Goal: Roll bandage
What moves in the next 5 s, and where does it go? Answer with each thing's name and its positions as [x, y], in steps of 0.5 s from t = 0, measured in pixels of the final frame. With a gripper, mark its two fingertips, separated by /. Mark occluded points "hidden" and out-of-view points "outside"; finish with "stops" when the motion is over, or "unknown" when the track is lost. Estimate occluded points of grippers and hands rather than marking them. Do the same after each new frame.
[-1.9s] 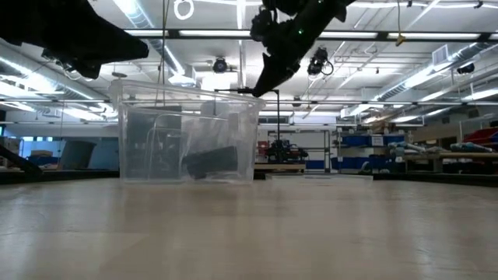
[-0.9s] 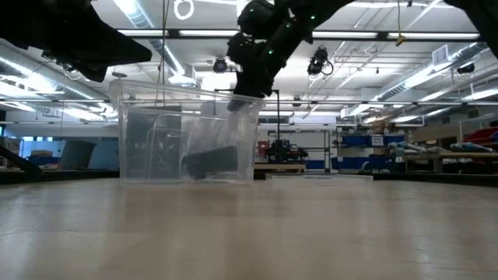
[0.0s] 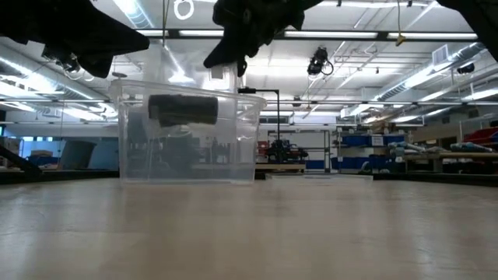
clear plastic bin: [188, 133] [196, 134] [214, 135] [220, 136] [226, 136] stops
plastic bag with dark bandage roll: [188, 91] [191, 138] [207, 152] [214, 158] [222, 163] stops
clear lid with gray handle: [319, 177] [319, 177] [319, 177] [325, 178] [330, 178] [331, 178] [343, 170] [355, 126] [328, 33] hidden hidden
robot's left gripper: [148, 43]/[147, 42] [148, 38]/[147, 36] [147, 39]/[147, 37] [147, 39]/[146, 37] [149, 43]/[149, 41] [145, 37]/[144, 35] [143, 35]/[142, 33] [150, 2]/outside outside outside outside
robot's right gripper: [205, 65]/[205, 65] [206, 98]/[206, 98] [204, 101]/[208, 111] [262, 99]/[262, 102] [320, 109]/[322, 112] [355, 167]/[351, 164] [342, 189]/[342, 188] [361, 122]/[361, 122] outside outside outside

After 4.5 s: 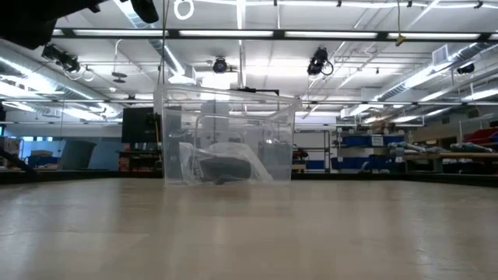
clear lid with gray handle: hidden hidden hidden hidden hidden [245, 2] [242, 17] [237, 43] [236, 46] [238, 36] [235, 52]
robot's left gripper: outside outside outside outside outside outside [185, 10]/[184, 5] [178, 50]/[178, 45] [177, 44]/[177, 38] [176, 38]/[176, 33] [174, 54]/[174, 49]
robot's right gripper: outside outside outside outside outside outside [324, 10]/outside [309, 2]/outside [306, 35]/[308, 42] [292, 32]/[292, 40] [305, 36]/[305, 43]

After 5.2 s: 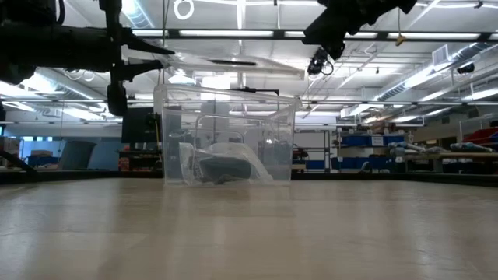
clear plastic bin: [227, 136] [227, 136] [227, 136] [227, 136] [227, 136] [224, 136] [214, 133] [207, 132] [200, 131] stops
plastic bag with dark bandage roll: [223, 164] [223, 164] [223, 164] [223, 164] [223, 164] [220, 164] [212, 164] [207, 164] [201, 164] stops
clear lid with gray handle: [232, 65] [233, 54] [235, 43] [238, 37] [242, 46] [237, 71] [231, 71] [231, 74] [228, 74] [231, 82] [228, 82]
robot's left gripper: [174, 58]/[174, 53] [182, 44]/[182, 38] [184, 36]/[184, 30] [184, 30]/[181, 9] [169, 18]/outside [145, 27]/[151, 8] [145, 33]/[151, 16] [145, 40]/[152, 25] [144, 48]/[152, 35] [150, 48]/[154, 32] [144, 25]/[151, 11]
robot's right gripper: [304, 33]/[303, 40] [290, 45]/[287, 36] [269, 50]/[268, 40] [276, 36]/[276, 32] [275, 41]/[275, 37] [270, 70]/[270, 67] [264, 73]/[263, 68] [264, 75]/[262, 70] [263, 73]/[259, 69] [258, 65]/[254, 62] [287, 47]/[287, 43]

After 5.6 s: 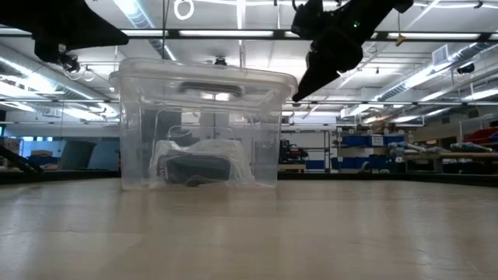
clear plastic bin: [199, 131] [202, 131] [204, 131] [205, 131] [220, 129] [237, 129] [249, 128] stops
plastic bag with dark bandage roll: [200, 164] [202, 164] [204, 165] [205, 165] [220, 165] [235, 165] [247, 166] stops
clear lid with gray handle: [207, 81] [207, 82] [207, 83] [207, 83] [222, 81] [237, 80] [249, 79] stops
robot's left gripper: [127, 39]/[128, 39] [137, 40]/[138, 40] [152, 77]/[152, 77] [162, 66]/[162, 66] [179, 89]/[179, 89] [197, 79]/[197, 79] [213, 39]/[213, 39] [161, 58]/[161, 58] [147, 84]/[147, 84] [142, 68]/[142, 68] [141, 93]/[141, 93]
robot's right gripper: [295, 101]/[295, 101] [283, 77]/[283, 77] [264, 93]/[264, 93] [262, 80]/[262, 80] [276, 107]/[276, 107] [317, 71]/[317, 71] [344, 47]/[344, 47] [361, 55]/[361, 55] [378, 74]/[378, 74] [385, 73]/[385, 73] [383, 79]/[383, 79]

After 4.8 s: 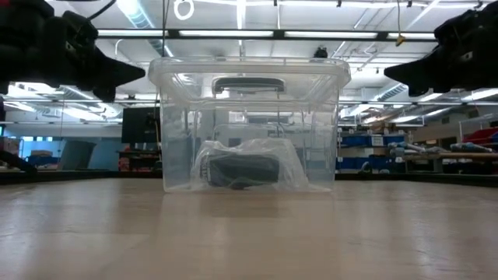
robot's left gripper: [144, 71]/[144, 71] [138, 74]/[138, 74] [129, 75]/[129, 75] [131, 73]/[131, 73] [131, 50]/[131, 50] stops
robot's right gripper: [384, 73]/[384, 73] [385, 84]/[385, 84] [386, 86]/[386, 86] [385, 89]/[384, 89] [384, 85]/[384, 85] stops

